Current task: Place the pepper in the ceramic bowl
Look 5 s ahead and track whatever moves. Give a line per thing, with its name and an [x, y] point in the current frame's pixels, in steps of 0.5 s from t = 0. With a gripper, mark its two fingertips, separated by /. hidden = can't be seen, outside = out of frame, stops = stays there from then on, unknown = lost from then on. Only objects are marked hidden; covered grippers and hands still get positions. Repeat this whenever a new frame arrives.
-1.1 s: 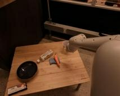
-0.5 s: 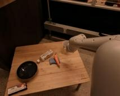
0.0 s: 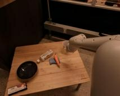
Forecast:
robot's right gripper: [62, 52]/[71, 51] [62, 52]/[71, 51] [62, 52]/[71, 51] [60, 51]/[69, 50] [51, 51]/[60, 50] [50, 54]/[58, 52] [50, 55]/[59, 54] [50, 56]/[59, 54] [50, 58]/[58, 55] [51, 58]/[56, 56] [53, 58]/[53, 57]

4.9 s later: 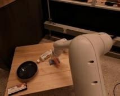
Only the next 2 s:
orange pepper: [56, 61] [54, 61] [46, 61] [35, 67] [30, 71]
robot's right gripper: [53, 58]/[53, 57] [51, 56]/[51, 56] [40, 56]/[41, 55] [26, 65]/[29, 62] [22, 74]/[27, 65]

